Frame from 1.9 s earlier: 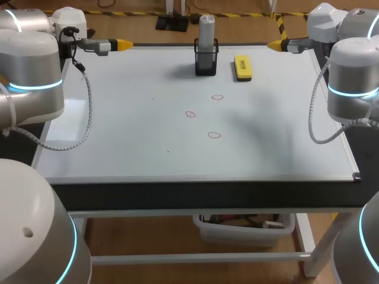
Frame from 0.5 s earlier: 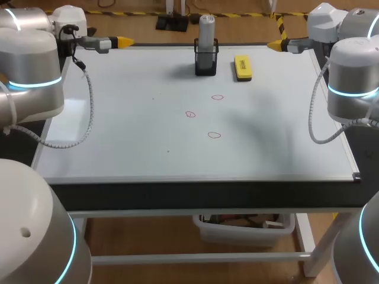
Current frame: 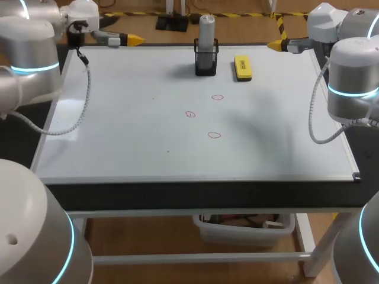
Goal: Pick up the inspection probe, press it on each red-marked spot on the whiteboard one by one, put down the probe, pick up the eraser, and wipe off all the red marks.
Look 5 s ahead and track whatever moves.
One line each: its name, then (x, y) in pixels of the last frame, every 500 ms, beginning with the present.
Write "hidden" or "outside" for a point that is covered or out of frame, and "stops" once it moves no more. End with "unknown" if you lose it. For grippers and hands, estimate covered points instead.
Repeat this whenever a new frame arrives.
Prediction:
grey cylindrical inspection probe: (206, 42) (206, 42) (206, 42) (206, 42) (206, 42) (206, 42) (206, 42) (207, 41) (207, 35) (207, 26) (199, 16)
robot's left gripper: (131, 27) (152, 23) (173, 27) (192, 30) (206, 30) (216, 30) (216, 31) (215, 30) (214, 25) (215, 12) outside

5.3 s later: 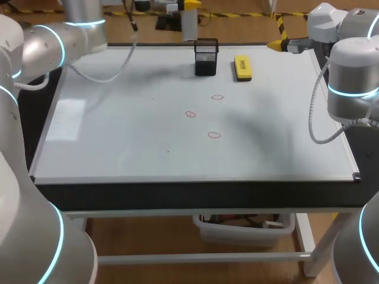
grey cylindrical inspection probe: (189, 11) (162, 13) (139, 24) (127, 34) (117, 43) (116, 45) stops
robot's left gripper: outside outside (147, 9) (130, 24) (123, 29) stops
robot's right gripper: (287, 32) (287, 32) (287, 32) (287, 32) (287, 32) (285, 35) (273, 41) (267, 45) (267, 45) (268, 45) (270, 49)

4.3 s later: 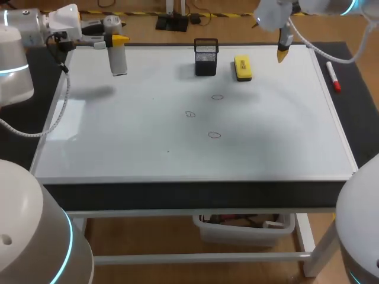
yellow whiteboard eraser: (243, 68) (243, 68) (243, 68) (243, 68) (243, 68) (243, 68) (243, 68) (243, 68) (247, 67) (259, 64) (271, 60)
robot's right gripper: (266, 45) (272, 48) (265, 52) (263, 58) (253, 61) (247, 65) (246, 63) (245, 66) (245, 65) (248, 61) (269, 56)

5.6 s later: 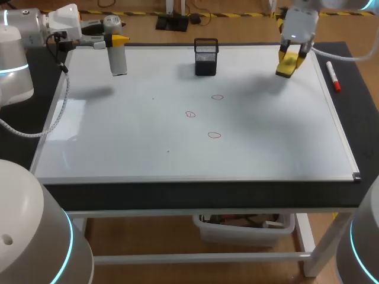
grey cylindrical inspection probe: (116, 46) (116, 46) (116, 46) (129, 53) (143, 61) (157, 69) (175, 80) (184, 84) (187, 87) stops
yellow whiteboard eraser: (288, 64) (297, 73) (300, 76) stops
robot's left gripper: (122, 30) (122, 30) (122, 30) (122, 30) (136, 39) (166, 55) (184, 68) (192, 72) (194, 74) stops
robot's right gripper: (291, 63) (300, 71) (304, 74) stops

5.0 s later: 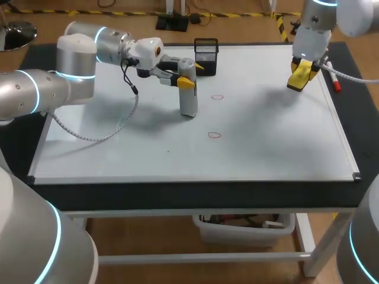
grey cylindrical inspection probe: (188, 88) (176, 78) (154, 68) (136, 61) (130, 60) (127, 59) stops
yellow whiteboard eraser: (300, 76) (300, 76) (300, 76) (300, 76) (300, 76) (295, 78) (264, 87) (228, 95) (203, 100) (186, 105) (180, 110)
robot's left gripper: (196, 75) (184, 65) (157, 51) (142, 46) (134, 44) stops
robot's right gripper: (303, 74) (304, 74) (304, 74) (304, 74) (304, 74) (301, 74) (264, 86) (229, 93) (203, 98) (185, 101) (179, 108)

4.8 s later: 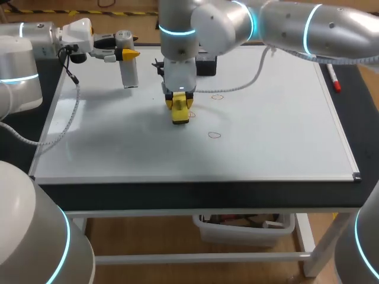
grey cylindrical inspection probe: (127, 59) (127, 59) (127, 59) (127, 59) (127, 59) (127, 59) (127, 59) (127, 59) (127, 59) (141, 60) (167, 66)
yellow whiteboard eraser: (179, 108) (180, 113) (189, 112) (202, 108) (219, 95) (244, 87) (276, 91) (298, 97) (302, 97) stops
robot's left gripper: (133, 44) (133, 44) (133, 44) (133, 44) (133, 44) (133, 44) (133, 44) (133, 44) (133, 44) (146, 45) (176, 53)
robot's right gripper: (180, 106) (180, 110) (191, 110) (200, 108) (212, 89) (246, 84) (279, 88) (302, 96) (305, 96) stops

